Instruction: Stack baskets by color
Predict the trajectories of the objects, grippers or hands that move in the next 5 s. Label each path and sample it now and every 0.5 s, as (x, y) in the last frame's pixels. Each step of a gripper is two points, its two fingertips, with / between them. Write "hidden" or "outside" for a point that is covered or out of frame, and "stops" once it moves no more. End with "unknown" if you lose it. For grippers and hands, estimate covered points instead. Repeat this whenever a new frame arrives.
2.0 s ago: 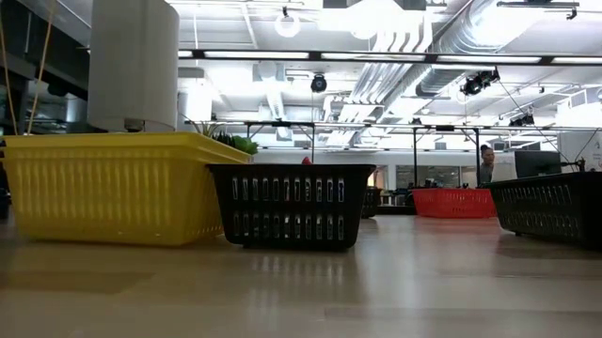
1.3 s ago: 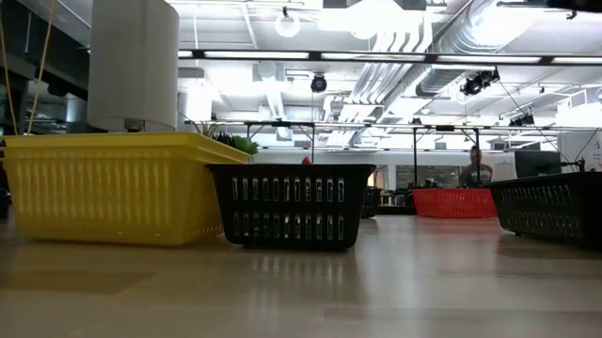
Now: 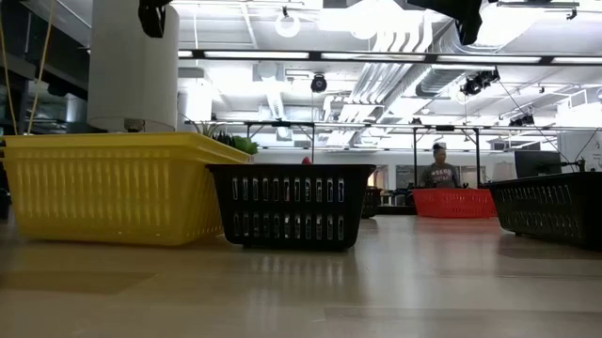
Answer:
red plastic basket: (455, 203) (455, 203) (455, 203) (455, 203) (455, 203) (455, 203) (437, 121) (486, 39) (574, 34) hidden hidden
robot's right gripper: outside outside/(407, 8) (418, 88)/(431, 96) (430, 175)/(445, 174) (418, 196)/(433, 196) (421, 200)/(424, 200) (408, 127)/(408, 127) outside outside outside outside

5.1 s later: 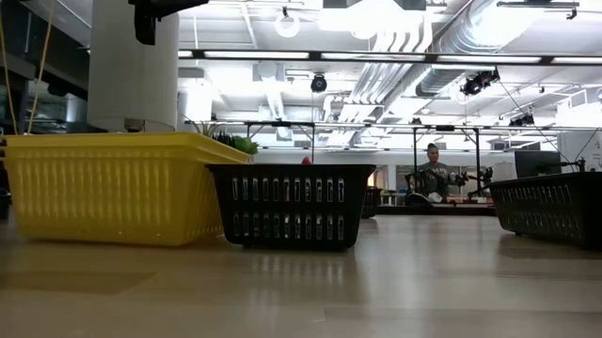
robot's right gripper: outside outside outside outside outside outside outside outside (434, 3)/(434, 3) outside outside

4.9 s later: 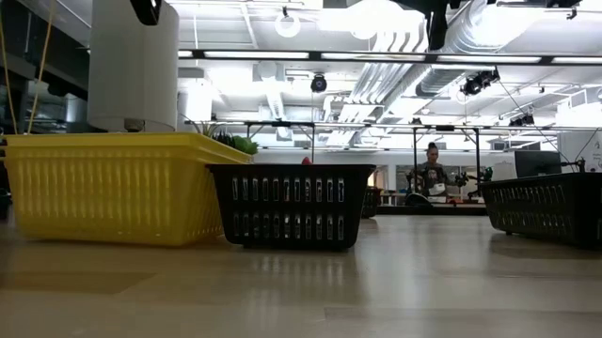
black plastic basket: (546, 207) (546, 207) (546, 207) (546, 207) (546, 207) (493, 167) (405, 100) (325, 62) (301, 118) (310, 146) (333, 166)
black plastic basket: (291, 206) (291, 206) (291, 206) (291, 206) (291, 206) (291, 206) (291, 206) (291, 206) (292, 206) (307, 206) (332, 206)
robot's right gripper: outside (406, 41)/(410, 54) (558, 107)/(581, 112) outside (598, 203)/outside outside (478, 92)/(478, 92) (360, 90)/(360, 90) (368, 136)/(368, 136) (370, 151)/(370, 151) (369, 157)/(370, 157)

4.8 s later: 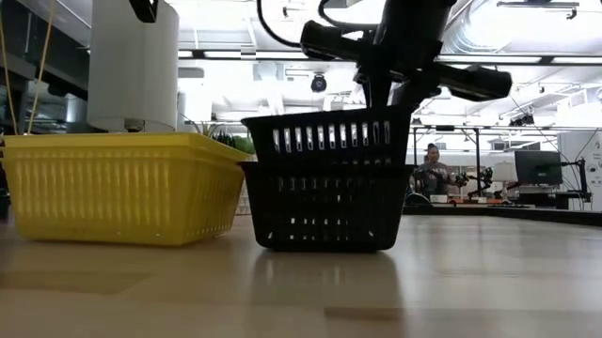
black plastic basket: (328, 156) (337, 180) (338, 196) stops
black plastic basket: hidden hidden hidden hidden hidden hidden hidden hidden hidden (346, 141) (350, 101)
robot's right gripper: (374, 156)/(374, 156) (360, 154)/(379, 160) (459, 95)/(486, 97) (475, 140)/(496, 156) (402, 80)/(414, 100) (365, 148)/(384, 154) (363, 204)/(384, 206) (372, 205)/(378, 205) (373, 198)/(373, 198) (371, 160)/(371, 160) (383, 90)/(383, 90)

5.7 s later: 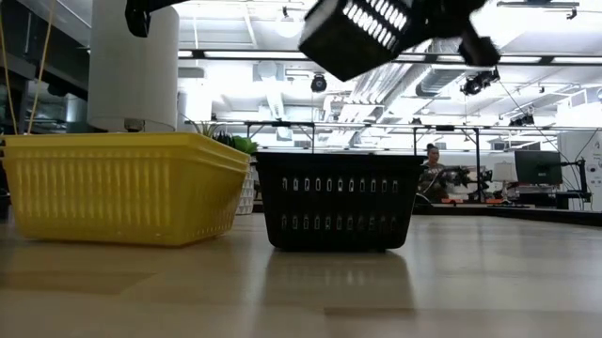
black plastic basket: (357, 32) (344, 55) (331, 88) (332, 128) (340, 170) (340, 188) stops
stack of yellow baskets: (124, 188) (124, 188) (124, 188) (124, 188) (124, 188) (124, 188) (124, 188) (120, 188) (98, 188) (86, 189) (85, 189)
robot's left gripper: outside outside outside outside outside outside (194, 24)/(194, 14) (144, 118)/(144, 117) (118, 192)/(118, 192) (88, 186)/(88, 186) (105, 159)/(105, 159)
robot's right gripper: (388, 56)/(388, 56) (403, 45)/(403, 45) (399, 108)/(399, 108) (395, 148)/(395, 148) (387, 139)/(417, 145) (383, 88)/(423, 100) (477, 151)/(480, 153) (457, 133)/(457, 133) (453, 135)/(453, 135) (442, 127)/(442, 127) (443, 121)/(443, 121)

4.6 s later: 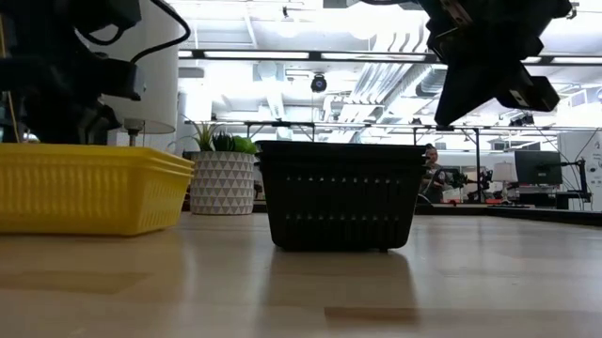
robot's left gripper: (88, 182)/(88, 182) (113, 147)/(113, 147) (188, 55)/(188, 55) (194, 55)/(194, 55) (193, 54)/(193, 54) (190, 50)/(190, 50) outside outside outside (149, 50)/(149, 50) (149, 69)/(148, 69)
robot's right gripper: (440, 125)/(440, 125) (451, 107)/(451, 107) outside outside outside (566, 160)/(566, 160) (451, 56)/(451, 56) outside outside outside outside

